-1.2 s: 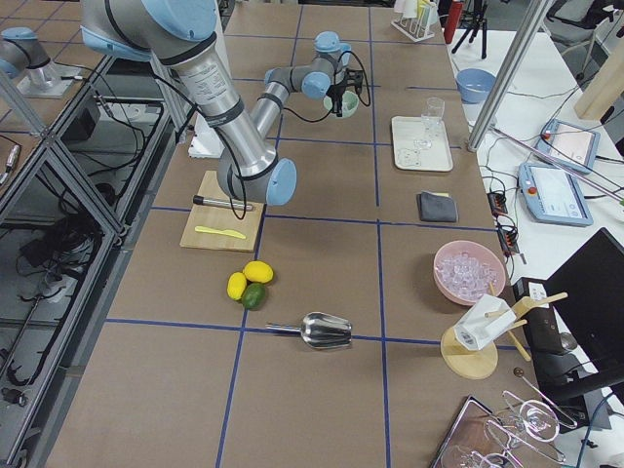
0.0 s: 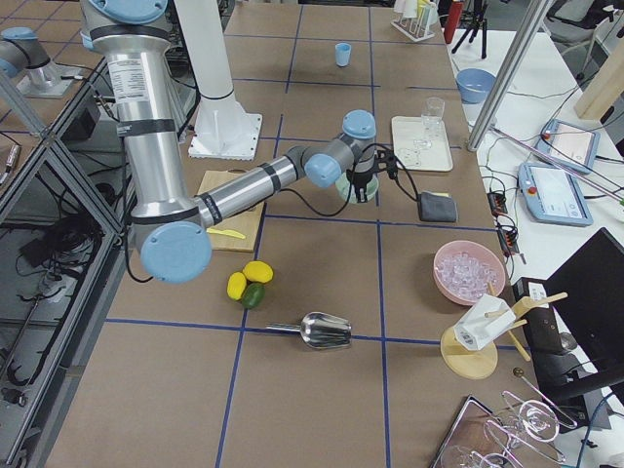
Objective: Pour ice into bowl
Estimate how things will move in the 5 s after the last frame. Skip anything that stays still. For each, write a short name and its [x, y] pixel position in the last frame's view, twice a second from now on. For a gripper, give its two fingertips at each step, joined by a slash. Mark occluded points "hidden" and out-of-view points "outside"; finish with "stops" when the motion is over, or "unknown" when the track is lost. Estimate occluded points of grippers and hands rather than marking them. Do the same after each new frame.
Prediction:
light green bowl: [357, 185] [350, 215] [343, 243] [343, 243] [343, 243] hidden hidden [343, 243] stops
robot's right gripper: [359, 203]/[359, 205] [342, 241]/[342, 243] [343, 258]/[343, 259] [347, 254]/[347, 258] [360, 245]/[363, 269] [354, 284]/[362, 317] [331, 317]/[334, 353] [332, 314]/[337, 350] [329, 315]/[334, 352] [338, 305]/[342, 341] [338, 300]/[342, 335]

